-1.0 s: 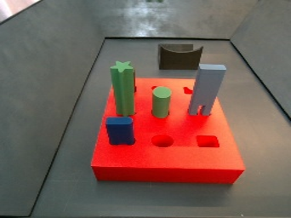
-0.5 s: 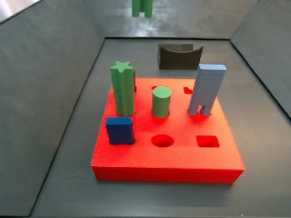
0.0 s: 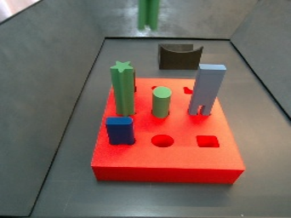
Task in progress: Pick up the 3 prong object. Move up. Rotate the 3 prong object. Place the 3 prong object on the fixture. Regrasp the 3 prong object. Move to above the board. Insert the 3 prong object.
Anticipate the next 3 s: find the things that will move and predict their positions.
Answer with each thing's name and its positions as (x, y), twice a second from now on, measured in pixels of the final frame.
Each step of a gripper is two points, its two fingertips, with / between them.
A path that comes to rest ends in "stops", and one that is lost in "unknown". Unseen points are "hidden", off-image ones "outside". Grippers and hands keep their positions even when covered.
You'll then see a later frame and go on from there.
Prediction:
green three-prong object: (148, 10) (163, 24) (161, 37) (165, 43) (165, 46) (165, 56) (165, 61)
gripper: outside (178, 11)/(154, 11) (172, 33)/(153, 37) (174, 39)/(161, 45) (175, 41)/(166, 48) (175, 45)/(166, 52) (176, 62)/(169, 70)

